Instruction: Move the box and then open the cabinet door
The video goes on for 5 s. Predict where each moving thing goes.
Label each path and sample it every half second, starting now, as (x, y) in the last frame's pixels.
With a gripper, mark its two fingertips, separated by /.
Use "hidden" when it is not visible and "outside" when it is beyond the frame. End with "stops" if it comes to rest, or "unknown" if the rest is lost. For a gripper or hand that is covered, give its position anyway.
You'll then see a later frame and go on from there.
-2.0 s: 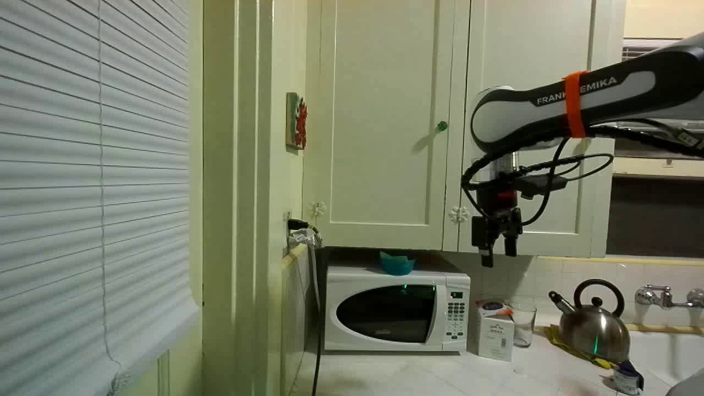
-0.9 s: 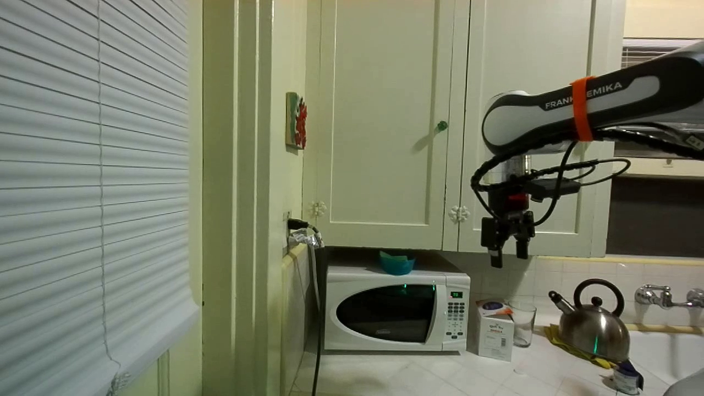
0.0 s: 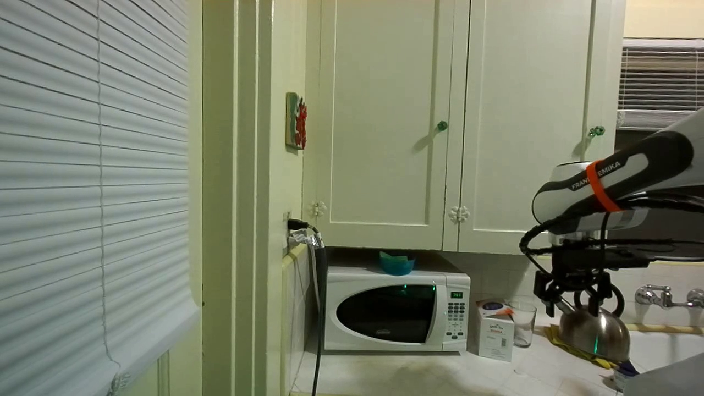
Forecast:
gripper: (592, 315)/(553, 316) (586, 316)/(543, 312) (568, 336)/(526, 323) (550, 354)/(517, 334) (544, 345)/(515, 322) (538, 331)/(517, 305) (527, 339)/(510, 312) (527, 335)/(511, 308) (516, 335)/(502, 308) (514, 334)/(503, 308) (518, 341)/(507, 316)

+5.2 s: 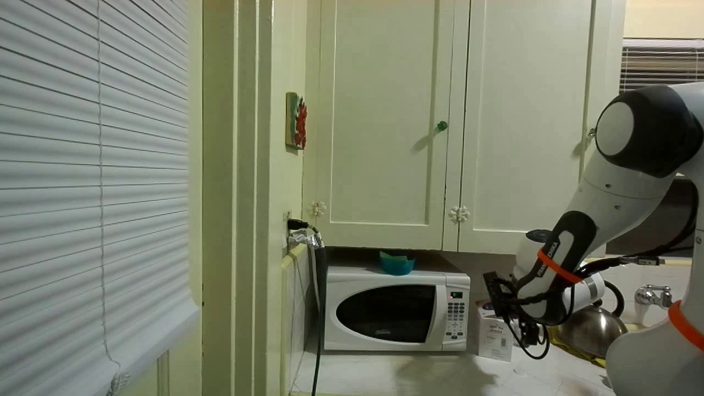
white and orange box: (495, 330) (495, 330) (495, 330) (495, 330) (499, 333) (505, 337) (504, 347) (487, 354) (437, 358) (421, 355) (435, 353)
gripper: (524, 346)/(514, 320) (521, 340)/(511, 316) (515, 338)/(506, 315) (512, 345)/(504, 325) (505, 342)/(502, 335) (518, 350)/(518, 350) (549, 374)/(549, 374) (515, 361)/(515, 361) (457, 368)/(457, 368) (451, 362)/(450, 362) (453, 333)/(451, 333)

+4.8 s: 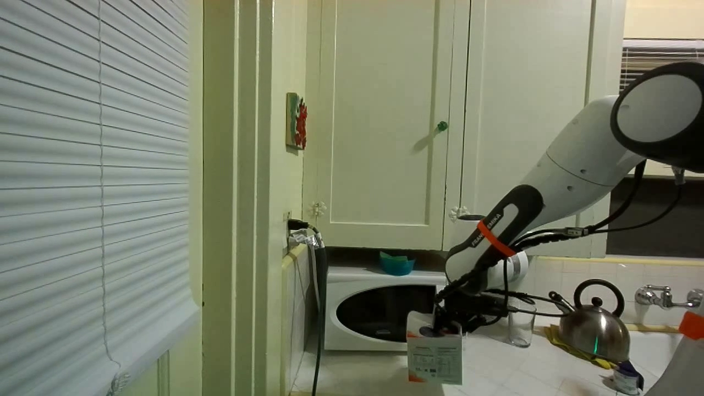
gripper: (457, 342)/(457, 342) (456, 324)/(443, 323) (473, 310)/(442, 301) (477, 258)/(449, 239) (466, 203)/(441, 185) (464, 193)/(438, 177) (450, 133)/(424, 122) (458, 113)/(430, 110) (455, 111)/(426, 115) (450, 118)/(420, 122) (453, 125)/(424, 127)

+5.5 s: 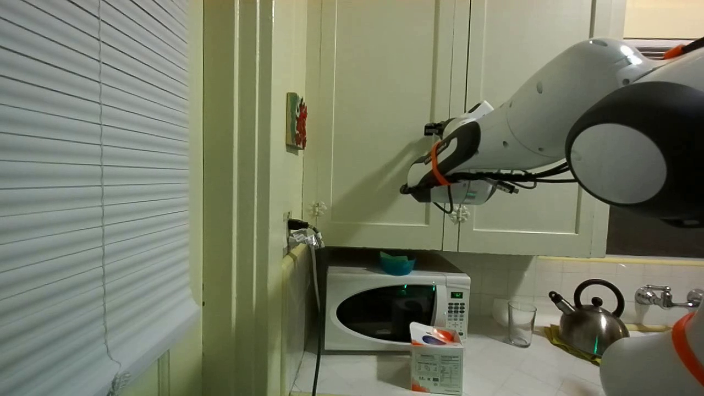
cream cabinet door with green knob: (385, 119) (385, 119) (386, 119) (386, 120) (386, 120) (386, 120) (386, 120) (384, 121) (378, 122) (368, 123) (366, 123)
gripper: (446, 127)/(431, 128) (445, 127)/(435, 127) (447, 121)/(436, 120) (450, 39)/(427, 24) outside (512, 23)/(480, 13) (475, 58)/(448, 47) (442, 75)/(421, 58) (426, 54)/(410, 27) (414, 29)/outside outside

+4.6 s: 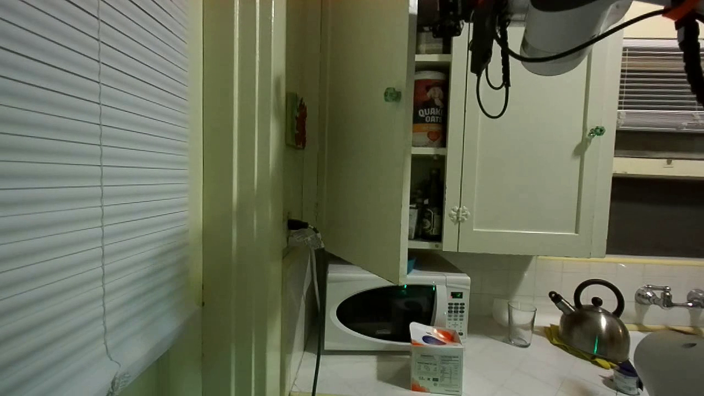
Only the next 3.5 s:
cream cabinet door with green knob: (366, 123) (366, 123) (366, 123) (362, 124) (345, 125) (334, 125) stops
gripper: (413, 21)/outside outside (422, 19)/outside (398, 49)/(388, 15) (374, 58)/(360, 28) (355, 72)/(337, 52) (418, 82)/(398, 78) (452, 121)/(436, 125)

